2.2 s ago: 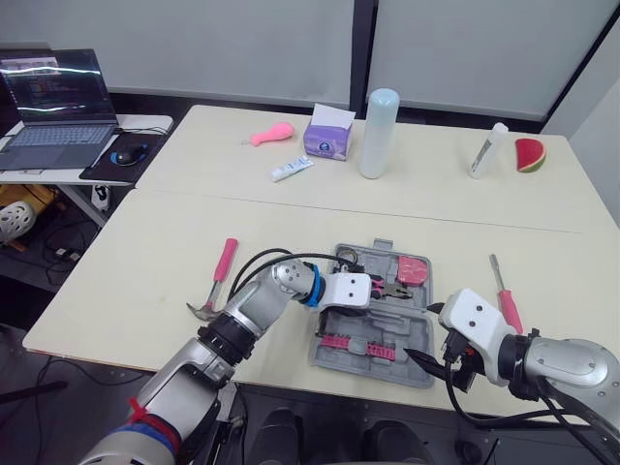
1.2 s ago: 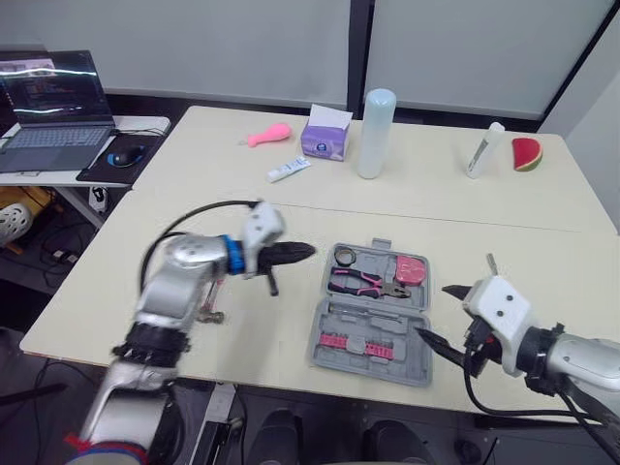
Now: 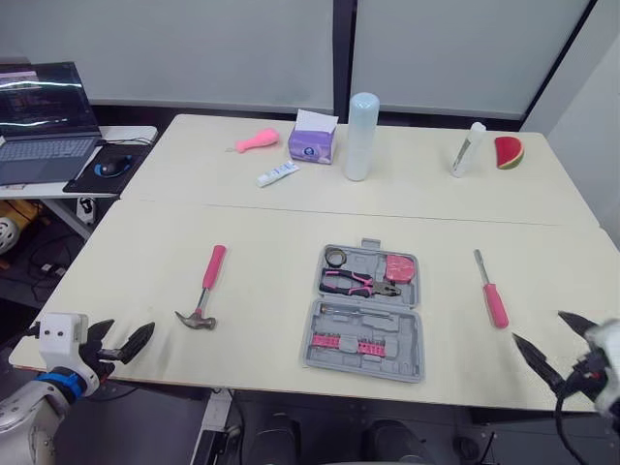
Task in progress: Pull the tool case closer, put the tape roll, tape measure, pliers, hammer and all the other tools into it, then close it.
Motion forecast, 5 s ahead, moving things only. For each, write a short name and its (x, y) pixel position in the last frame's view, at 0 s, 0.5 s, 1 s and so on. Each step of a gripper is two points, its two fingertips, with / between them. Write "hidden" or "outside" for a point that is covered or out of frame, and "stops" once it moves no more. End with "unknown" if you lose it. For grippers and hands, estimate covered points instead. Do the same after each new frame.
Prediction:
pink-handled hammer: (206, 289) (213, 285) (210, 285) (214, 284) (240, 294) (267, 302) (270, 302) (270, 301) (268, 301) (270, 299) (270, 289)
pink-handled bit screwdriver: (492, 292) (501, 297) (498, 296) (503, 298) (504, 299) (505, 299) (507, 300) (509, 300) (505, 297) stops
black tape roll: (335, 257) (343, 257) (341, 256) (345, 257) stops
pink tape measure: (399, 268) (408, 271) (406, 269) (410, 270) stops
pink and black pliers: (359, 285) (367, 286) (365, 285) (369, 286) stops
left gripper: (114, 320)/(155, 323) (125, 300)/(167, 301) (196, 289)/(217, 288) (212, 289)/(221, 289) (236, 297)/(243, 298) (261, 303)/(274, 305) (265, 284)/(277, 299) (279, 261)/(271, 298) (267, 303)/(286, 309) (267, 309)/(274, 311) (263, 304)/(269, 306)
right gripper: (557, 312)/(511, 333) (430, 279)/(417, 329) (407, 286)/(396, 339) (407, 289)/(396, 343) (409, 293)/(400, 348) (411, 294)/(403, 350) (410, 295)/(399, 349) (402, 299)/(388, 353) (395, 301)/(379, 353) (392, 304)/(374, 356) (387, 302)/(370, 355)

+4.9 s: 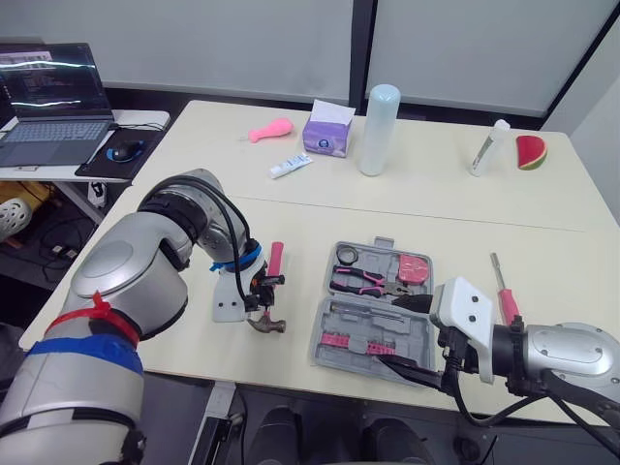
pink-handled hammer: (271, 290) (263, 286) (257, 285) (250, 285) (241, 288) (234, 295) (250, 283) (251, 283) (252, 282) (252, 279) (270, 283)
pink-handled bit screwdriver: (506, 296) (504, 295) (500, 293) (497, 291) (493, 288) (490, 288) (493, 290) (494, 291) (495, 291) (498, 293) (502, 295)
black tape roll: (347, 255) (345, 255) (342, 254) (339, 254) (335, 254) (333, 254) (336, 254) (337, 254) (338, 254) stops
pink tape measure: (413, 269) (412, 268) (408, 267) (405, 266) (401, 265) (398, 265) (401, 266) (402, 266) (403, 266) (405, 267) (409, 268)
pink and black pliers: (371, 284) (369, 284) (366, 283) (363, 282) (360, 282) (357, 281) (361, 282) (362, 282) (363, 283) stops
left gripper: (264, 304)/(270, 306) (259, 302)/(264, 303) (256, 298)/(259, 301) (254, 295)/(253, 299) (251, 291)/(248, 297) (249, 283)/(253, 288) (255, 265)/(265, 269) (243, 268)/(268, 275) (247, 264)/(269, 272) (254, 260)/(267, 265) (287, 271)/(291, 276)
right gripper: (390, 302)/(373, 356) (375, 299)/(359, 351) (367, 299)/(351, 348) (360, 298)/(343, 346) (353, 297)/(337, 344) (353, 295)/(336, 340) (355, 287)/(338, 329) (359, 280)/(339, 323) (360, 272)/(338, 314) (360, 269)/(337, 309) (391, 288)/(369, 332)

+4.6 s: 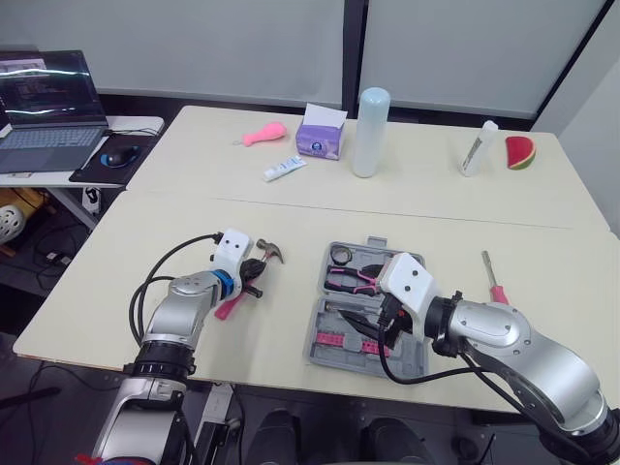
pink-handled hammer: (251, 278) (275, 284) (304, 296) (335, 312) (367, 328) (379, 334) (377, 333) (383, 336) (382, 335) stops
pink-handled bit screwdriver: (499, 294) (502, 296) (504, 297) (505, 297) (506, 298) (506, 298) (505, 297) (512, 302) (510, 301) stops
black tape roll: (341, 255) (344, 255) (345, 255) (346, 255) (347, 256) (347, 256) (346, 256) (353, 257) (352, 257) stops
pink tape measure: (406, 267) (409, 268) (411, 269) (412, 269) (413, 270) (413, 270) (412, 270) (419, 272) (417, 272) stops
pink and black pliers: (365, 283) (368, 284) (370, 284) (371, 284) (372, 285) (371, 285) (370, 285) (378, 286) (376, 286) stops
left gripper: (257, 260)/(265, 264) (295, 273)/(298, 279) (328, 290)/(329, 297) (359, 309)/(359, 316) (389, 329)/(388, 334) (399, 321)/(401, 335) (396, 295)/(403, 324) (369, 324)/(368, 328) (370, 325)/(369, 329) (336, 302)/(336, 306) (253, 264)/(263, 268)
right gripper: (359, 270)/(337, 310) (399, 292)/(377, 337) (425, 309)/(404, 355) (443, 321)/(421, 366) (461, 334)/(439, 378) (468, 336)/(445, 379) (468, 331)/(444, 374) (467, 325)/(443, 367) (466, 322)/(442, 364) (499, 301)/(465, 336) (576, 287)/(525, 306)

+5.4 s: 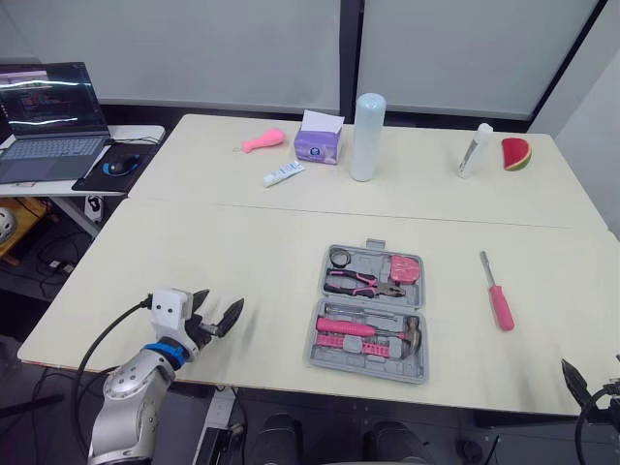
pink-handled bit screwdriver: (498, 294) (497, 294) (497, 293) (498, 293) (500, 294) (491, 315) (471, 334) stops
left gripper: (209, 290)/(244, 298) (253, 266)/(279, 297) (303, 263)/(317, 307) (353, 261)/(355, 317) (366, 256)/(368, 311) (341, 271)/(342, 325) (338, 282)/(332, 339) (337, 285)/(332, 341) (335, 289)/(331, 345) (342, 289)/(339, 347) (346, 291)/(344, 350)
right gripper: (616, 356)/(562, 358) (558, 294)/(515, 312) (533, 291)/(496, 301) (508, 289)/(477, 290) (500, 295)/(491, 297) (491, 310)/(482, 312) (471, 330)/(463, 332) (483, 325)/(455, 319) (472, 281)/(463, 312) (477, 320)/(458, 325) (473, 325)/(461, 329)

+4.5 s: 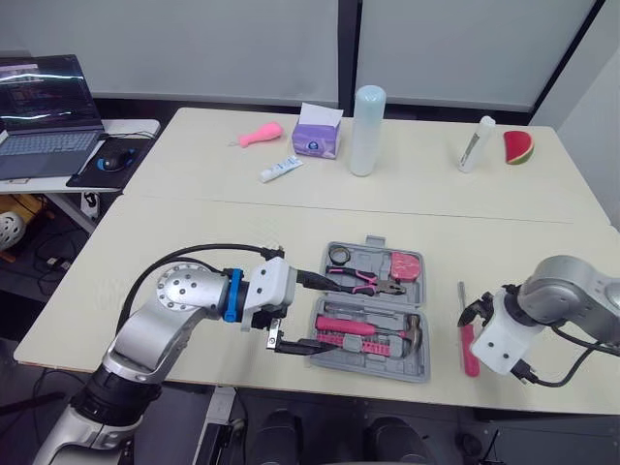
pink-handled bit screwdriver: (468, 332) (470, 334) (490, 342) (510, 353) (496, 345) (488, 340) (487, 338) (487, 339) (464, 319) (410, 342) (370, 361)
left gripper: (342, 289)/(339, 347) (346, 291)/(344, 350) (351, 292)/(349, 351) (356, 292)/(353, 351) (357, 291)/(354, 350) (361, 287)/(361, 346) (362, 286)/(362, 344) (365, 288)/(361, 349) (323, 302)/(312, 361) (298, 316)/(283, 374) (288, 324)/(272, 381)
right gripper: (477, 320)/(458, 325) (473, 325)/(461, 329) (492, 336)/(487, 340) (513, 346)/(510, 352) (494, 335)/(486, 339) (487, 330)/(475, 334) (497, 327)/(468, 333) (488, 330)/(475, 333) (459, 310)/(451, 319) (406, 336)/(402, 344) (369, 358)/(367, 365)

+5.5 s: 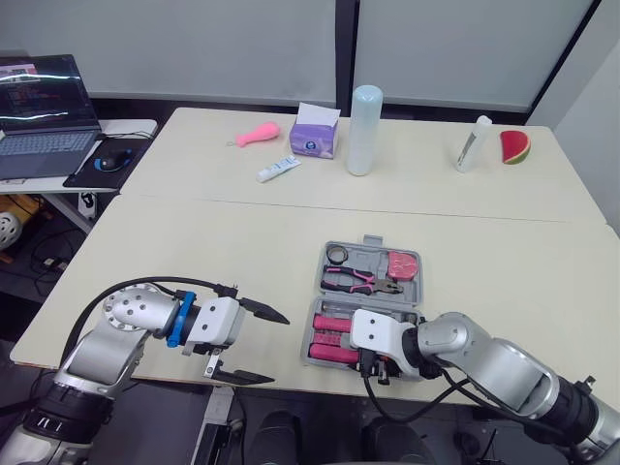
pink-handled hammer: (368, 327) (368, 327) (368, 327) (369, 327) (369, 327) (370, 327) (370, 334) (368, 341) stops
pink-handled bit screwdriver: (362, 359) (362, 359) (362, 359) (362, 359) (362, 359) (363, 358) (364, 365) (363, 373) stops
grey tool case: (365, 310) (365, 310) (365, 310) (365, 310) (365, 310) (366, 310) (367, 314) (366, 320) stops
black tape roll: (337, 254) (337, 254) (337, 254) (337, 254) (337, 254) (339, 254) (335, 258) (332, 263) stops
pink and black pliers: (361, 282) (361, 282) (361, 282) (361, 282) (361, 282) (363, 282) (361, 287) (359, 292) stops
clear tester screwdriver: (358, 309) (358, 309) (358, 309) (358, 309) (358, 309) (359, 309) (359, 315) (357, 321) stops
left gripper: (290, 324)/(275, 380) (293, 321)/(279, 377) (295, 320)/(283, 376) (302, 308)/(295, 342) (309, 297)/(308, 309) (323, 292)/(322, 295) (325, 298)/(324, 301) (322, 305)/(321, 308) (321, 307)/(320, 310) (321, 307)/(320, 310) (293, 300)/(293, 303)
right gripper: (361, 357)/(359, 364) (353, 346)/(351, 355) (356, 352)/(355, 356) (387, 333)/(385, 337) (418, 315)/(416, 318) (420, 306)/(418, 308) (415, 308)/(414, 310) (413, 314)/(412, 316) (411, 316)/(410, 318) (411, 315)/(410, 317) (465, 307)/(462, 310)

